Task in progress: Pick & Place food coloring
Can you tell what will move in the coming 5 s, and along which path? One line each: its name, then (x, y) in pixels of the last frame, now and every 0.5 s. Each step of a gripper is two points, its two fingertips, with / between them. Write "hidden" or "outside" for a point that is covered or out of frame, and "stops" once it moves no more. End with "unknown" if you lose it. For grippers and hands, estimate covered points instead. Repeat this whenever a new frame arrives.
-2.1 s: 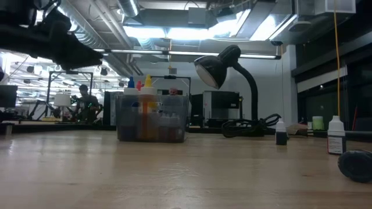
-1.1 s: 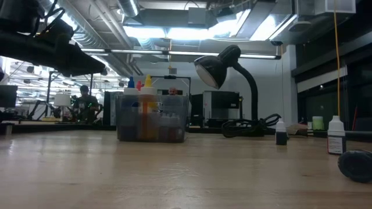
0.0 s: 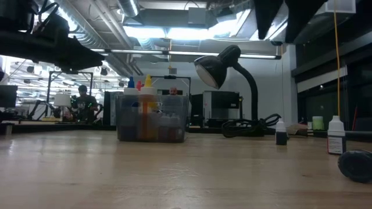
dark food coloring bottle with white cap: (281, 132) (281, 132) (281, 132) (281, 132) (281, 132) (281, 132) (281, 132) (282, 132) (282, 132) (273, 120) (242, 86)
robot's right gripper: (260, 41)/(286, 45) (304, 93)/(310, 86) (291, 93)/(298, 97) (279, 95)/(276, 101) (279, 114)/(269, 117) (289, 134)/(279, 134) (283, 133)/(275, 132) (279, 132)/(276, 132) (277, 131)/(276, 131) (271, 121)/(270, 122) (241, 82)/(241, 83)

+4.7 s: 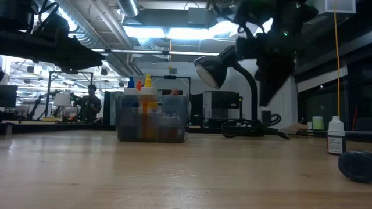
dark food coloring bottle with white cap: (266, 112) (227, 68) (189, 70) (183, 100) (182, 113) (181, 122) (182, 125) stops
robot's right gripper: (263, 111)/(263, 111) (227, 66)/(227, 68) (189, 67)/(190, 68) (181, 99)/(181, 99) (177, 112)/(177, 112) (176, 115)/(176, 115) (176, 123)/(176, 123) (175, 112)/(175, 112) (183, 67)/(181, 71) (228, 44)/(222, 55) (309, 55)/(292, 69)

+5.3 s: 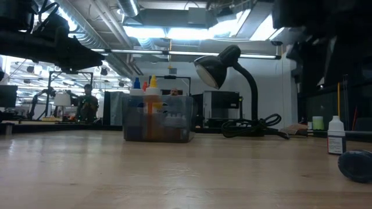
red food coloring bottle with white label: (337, 136) (337, 136) (337, 131) (337, 127) (283, 77) (214, 50) (185, 72) (176, 96) (174, 112) (173, 121) (173, 125)
robot's right gripper: (327, 87)/(304, 96) (340, 126)/(314, 128) (340, 140)/(319, 139) (341, 141)/(333, 141) (293, 73)/(288, 76) (207, 41)/(207, 43) (181, 72)/(181, 73) (175, 95)/(176, 95) (169, 110)/(169, 110) (168, 122)/(168, 122) (166, 126)/(167, 125)

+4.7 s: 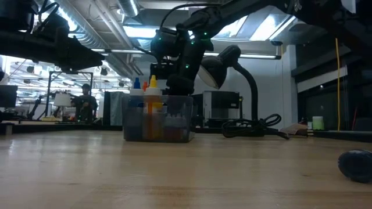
robot's right gripper: (168, 122)/(168, 122) (166, 126)/(166, 125) (171, 118)/(171, 117) (184, 69)/(182, 72) outside/(231, 12) outside/(324, 16) outside outside outside outside outside

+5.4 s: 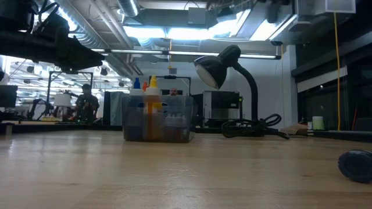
dark food coloring bottle with white cap: (273, 10) (225, 44) (189, 79) (178, 107) (178, 119) (177, 125) stops
robot's right gripper: (278, 6)/(277, 11) (211, 30)/(212, 32) (188, 82)/(188, 83) (177, 108)/(177, 108) (174, 111)/(174, 111) (173, 125)/(173, 125) (175, 126)/(175, 125) (172, 88)/(172, 90) (182, 43)/(188, 50) (206, 9)/(226, 30) (290, 83)/(324, 81)

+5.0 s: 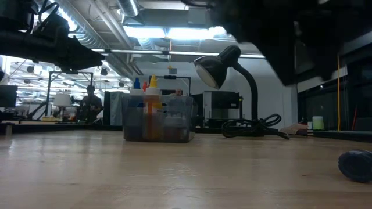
robot's right gripper: (290, 83)/(324, 81) (353, 87)/outside outside outside outside outside outside outside (359, 138)/outside outside outside

